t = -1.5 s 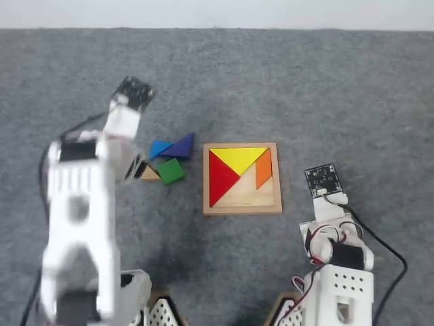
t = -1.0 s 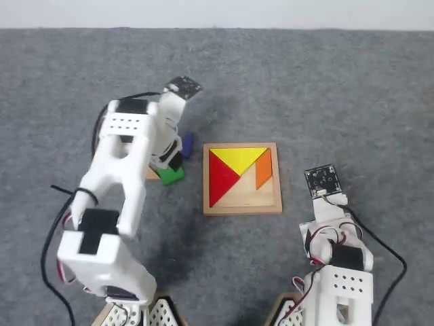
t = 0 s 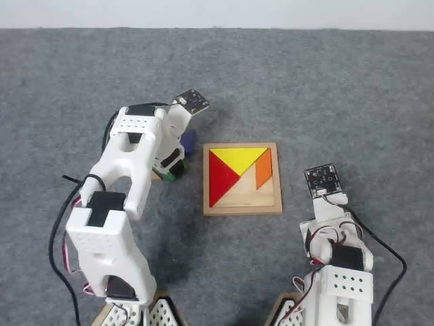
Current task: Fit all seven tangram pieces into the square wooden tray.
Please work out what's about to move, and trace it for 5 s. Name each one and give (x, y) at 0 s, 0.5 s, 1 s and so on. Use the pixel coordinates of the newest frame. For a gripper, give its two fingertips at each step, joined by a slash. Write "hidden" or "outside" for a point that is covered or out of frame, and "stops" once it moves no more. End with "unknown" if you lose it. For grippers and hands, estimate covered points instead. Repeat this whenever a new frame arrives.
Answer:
small tan triangle: (149, 175) (146, 172) (143, 169) (141, 167) (139, 167) (136, 167) (136, 166) (133, 162) (130, 160) (130, 165) (130, 172)
left gripper: (160, 168)/(178, 178) (148, 168)/(170, 176) (136, 168)/(163, 174) (129, 170)/(158, 173) (128, 172)/(157, 173) (128, 175)/(156, 173) (128, 174)/(153, 172) (109, 164)/(131, 164) (108, 162)/(129, 161) (114, 164)/(135, 163) (113, 163)/(134, 165)

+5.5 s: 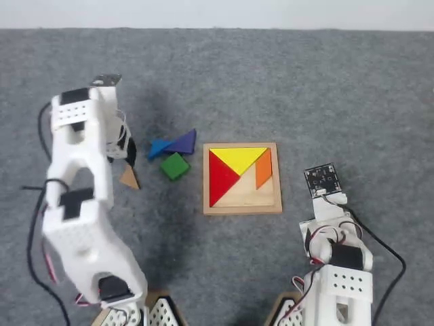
small tan triangle: (130, 179) (130, 179) (128, 182) (132, 186) (131, 187) (131, 187) (131, 187) (131, 187) (132, 188) (135, 188) (162, 183)
left gripper: (111, 162)/(132, 167) (116, 177)/(137, 183) (117, 180)/(137, 186) (122, 179)/(138, 185) (122, 183)/(144, 191) (121, 184)/(146, 191) (121, 183)/(146, 191) (120, 184)/(146, 191) (119, 187)/(145, 192) (125, 185)/(144, 190) (154, 180)/(170, 186)

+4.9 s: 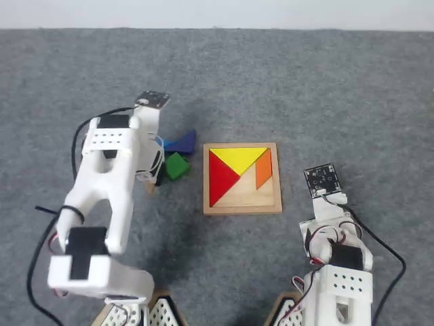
small tan triangle: (149, 183) (212, 182) hidden (256, 175) (257, 179) (258, 178) (258, 175) stops
square wooden tray: (242, 179) (242, 179) (242, 179) (247, 179) (249, 179) stops
left gripper: (141, 180)/(157, 186) (205, 179)/(220, 187) (243, 177)/(258, 183) (246, 174)/(262, 181) (250, 168)/(267, 176) (246, 186)/(258, 194) (243, 179)/(252, 185) (243, 174)/(253, 180) (199, 146)/(213, 150) (149, 152)/(172, 162) (157, 160)/(178, 170)

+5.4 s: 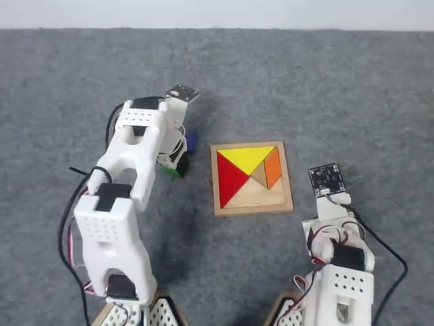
green square: (174, 164) (174, 159) (175, 154) (179, 151) (178, 150) (178, 144) (179, 138) (180, 134) (182, 138) (173, 167) (168, 184)
small blue triangle: hidden hidden hidden hidden (155, 148) hidden hidden hidden (159, 138) hidden hidden
purple triangle: (186, 143) (192, 137) (192, 136) (193, 136) (193, 135) (200, 136) (207, 136) (208, 137) (207, 139) (201, 147) (197, 151)
left gripper: (163, 166)/(182, 177) (158, 164)/(174, 170) (163, 161)/(182, 171) (164, 159)/(182, 170) (166, 147)/(185, 158) (169, 144)/(190, 155) (171, 143)/(191, 154) (168, 134)/(186, 143) (172, 117)/(191, 123) (165, 151)/(184, 160) (158, 172)/(177, 183)

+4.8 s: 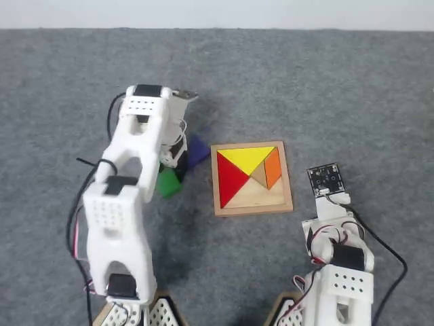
green square: (168, 184) (167, 183) (162, 179) (157, 171) (155, 173) (161, 176) (166, 179) (167, 179) (161, 174) stops
left gripper: (160, 170)/(180, 182) (155, 174)/(174, 185) (152, 175)/(173, 188) (147, 168)/(164, 178) (145, 169)/(164, 180) (151, 174)/(169, 184) (157, 178)/(173, 189) (154, 175)/(170, 187) (143, 166)/(161, 176) (152, 170)/(171, 182) (152, 170)/(176, 185)

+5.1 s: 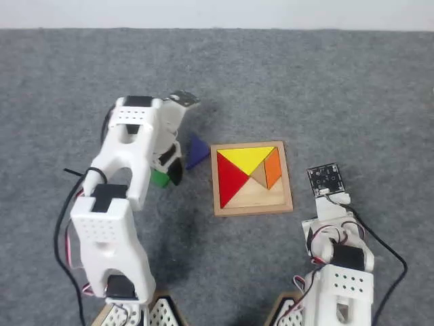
green square: (161, 175) (161, 176) (177, 180) (192, 195) (199, 185) hidden hidden (247, 178) (248, 180) (249, 184) (250, 187)
left gripper: (152, 170)/(177, 185) (148, 172)/(171, 186) (166, 174)/(180, 186) (183, 189)/(198, 202) (195, 181)/(210, 194) (225, 183)/(240, 197) (247, 184)/(263, 198) (240, 176)/(255, 190) (236, 169)/(250, 183) (234, 163)/(249, 176) (233, 160)/(248, 172)
right gripper: (311, 233)/(317, 232) (311, 233)/(317, 232) (311, 233)/(317, 232) (311, 233)/(317, 232) (313, 233)/(319, 232) (322, 233)/(329, 232) (330, 233)/(337, 233) stops

